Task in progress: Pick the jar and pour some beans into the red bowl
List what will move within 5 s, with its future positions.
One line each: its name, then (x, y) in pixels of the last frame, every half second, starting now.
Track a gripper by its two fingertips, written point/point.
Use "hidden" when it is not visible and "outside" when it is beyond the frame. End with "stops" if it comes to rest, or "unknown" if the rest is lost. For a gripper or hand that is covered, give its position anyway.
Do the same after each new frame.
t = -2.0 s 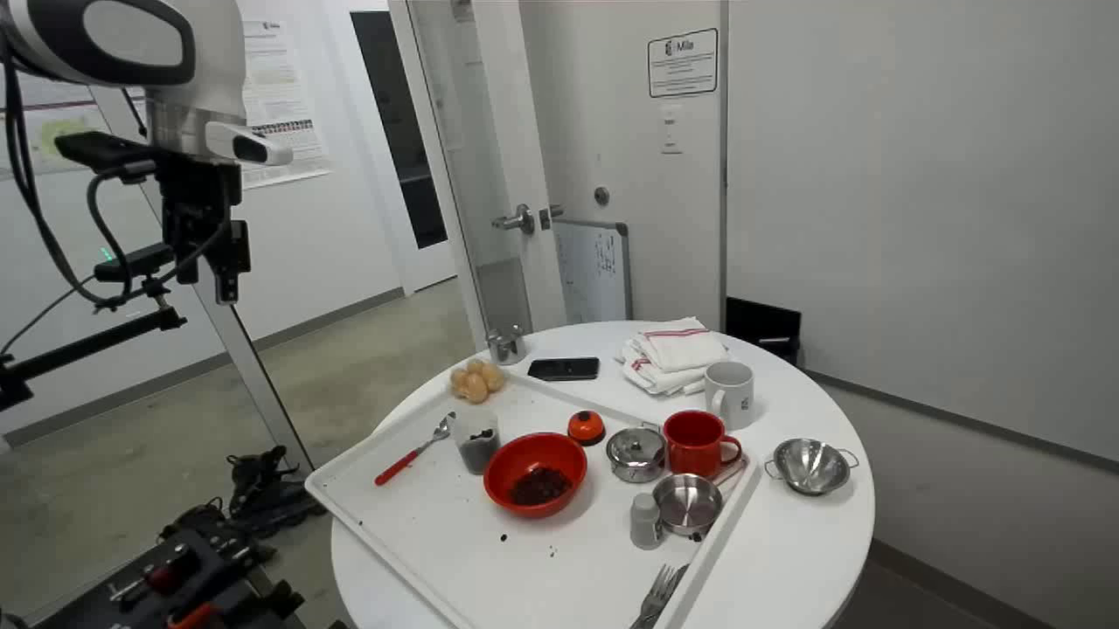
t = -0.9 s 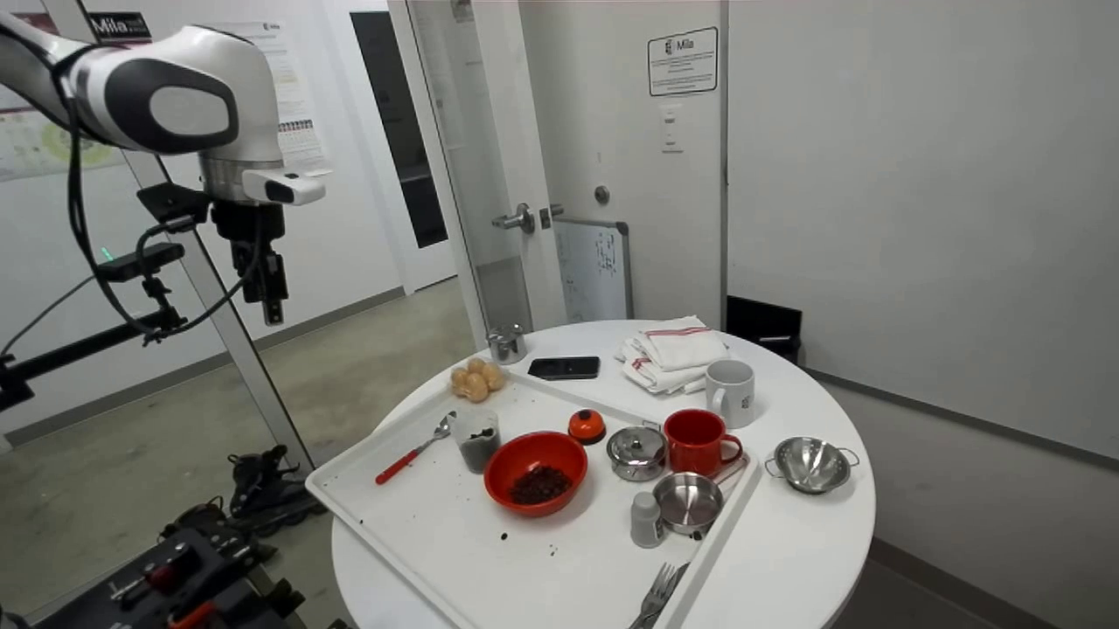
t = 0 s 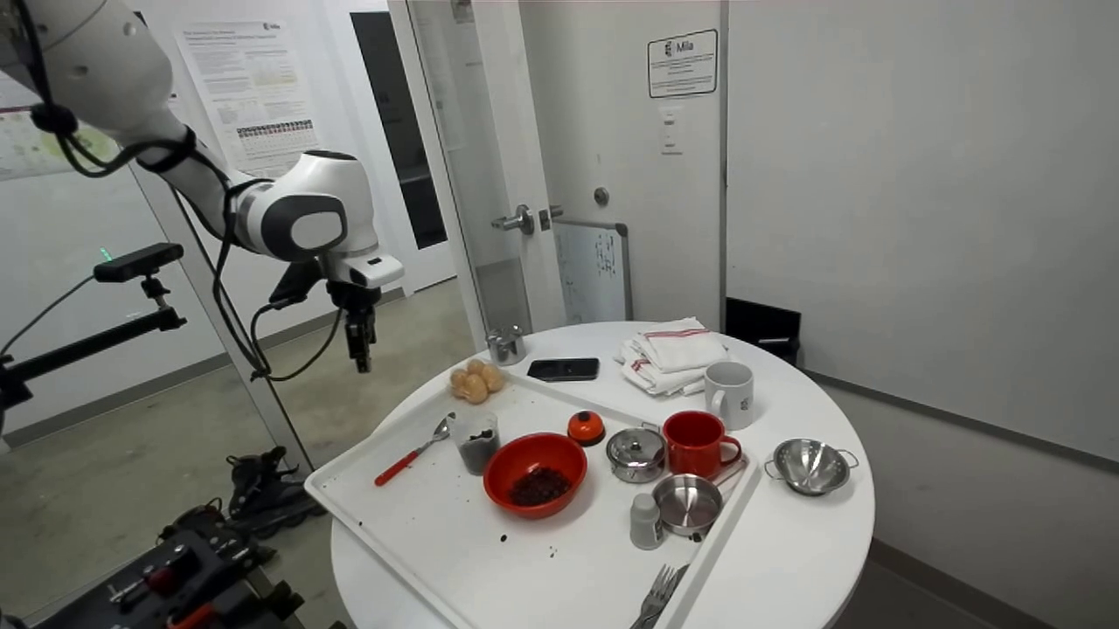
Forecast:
gripper: (367, 370)/(371, 343) (360, 379)/(384, 353) (385, 400)/(423, 377) (406, 415)/(452, 399) (417, 413)/(464, 403) (414, 414)/(460, 400) (434, 421)/(475, 407) (447, 423)/(464, 416) (418, 426)/(449, 412) (408, 447)/(449, 427) (430, 449)/(462, 431)

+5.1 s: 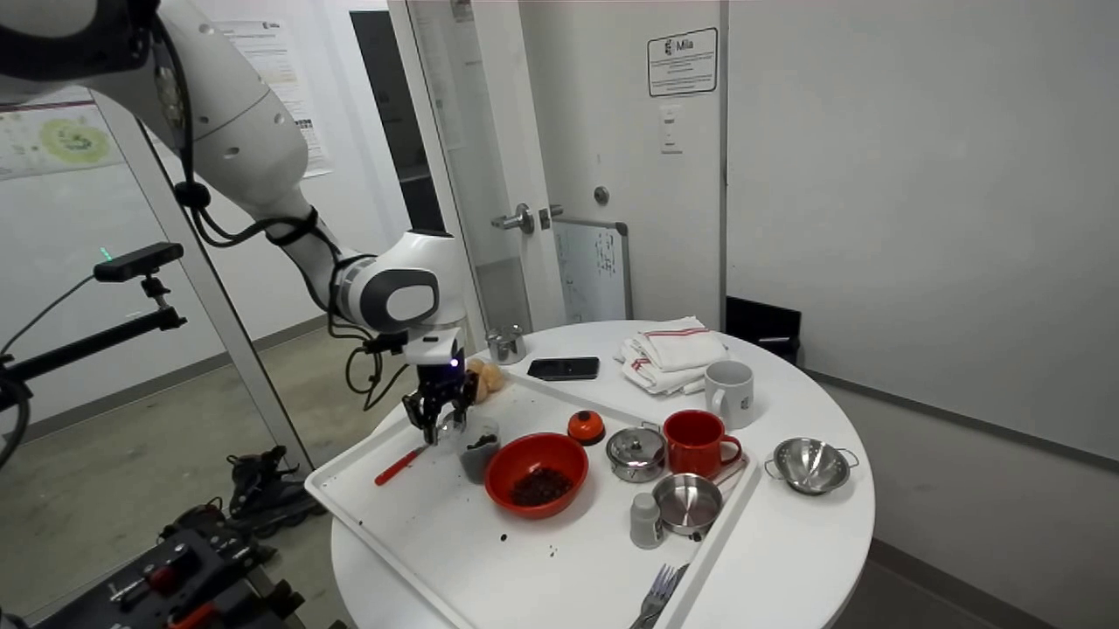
clear plastic jar of beans: (476, 451) (471, 449) (453, 428) (454, 427) (458, 429) (464, 425) (477, 393) (490, 392) (495, 398) (496, 391) (503, 385)
gripper: (434, 444)/(460, 430) (439, 432)/(450, 426) (422, 410)/(434, 403) (398, 402)/(411, 395) (405, 403)/(419, 398) (439, 398)/(452, 394) (448, 371)/(461, 366) (463, 366)/(475, 361) (470, 368)/(483, 363) (472, 358)/(486, 353) (481, 355)/(496, 350)

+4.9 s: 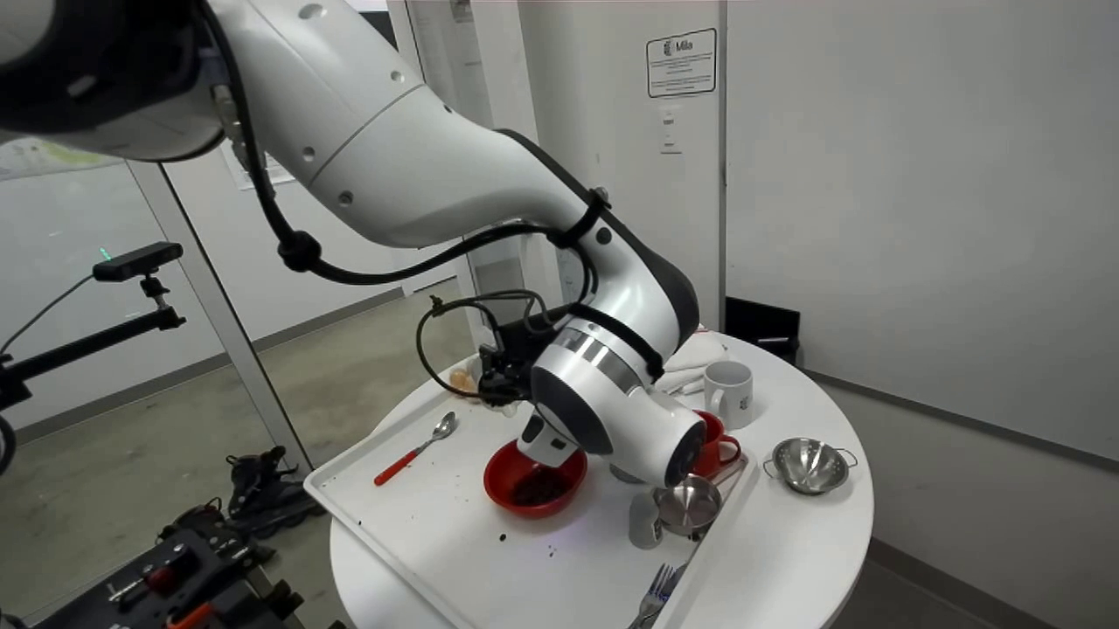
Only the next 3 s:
clear plastic jar of beans: (502, 384) (509, 389) (518, 404) (498, 402) (463, 396) (460, 421) (472, 455)
gripper: (480, 355)/(494, 350) (484, 353)/(499, 349) (498, 372)/(512, 368) (471, 374)/(485, 370) (433, 368)/(447, 364) (431, 398)/(444, 393) (443, 437)/(460, 430)

